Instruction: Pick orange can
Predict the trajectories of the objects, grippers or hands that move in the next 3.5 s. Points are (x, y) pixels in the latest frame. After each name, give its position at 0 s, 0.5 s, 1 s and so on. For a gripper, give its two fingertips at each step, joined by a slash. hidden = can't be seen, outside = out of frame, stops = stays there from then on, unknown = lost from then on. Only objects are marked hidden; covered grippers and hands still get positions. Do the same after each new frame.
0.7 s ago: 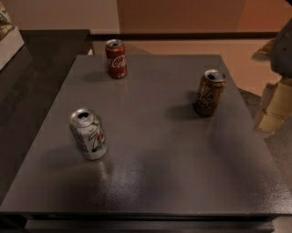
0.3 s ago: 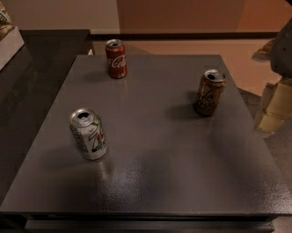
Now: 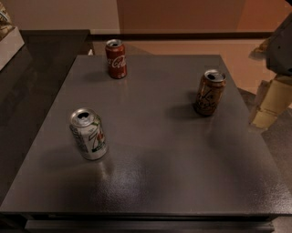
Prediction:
orange LaCroix can: (210, 93) (210, 93) (210, 93) (210, 93) (210, 92) (210, 91) (209, 81) (206, 67)
robot gripper: (255, 129)/(251, 56) (237, 117)/(243, 55) (221, 106)/(232, 57) (211, 105)/(222, 65) (205, 102)/(215, 73) (202, 99)/(209, 79) (199, 88)/(205, 72) (196, 73)/(202, 57)

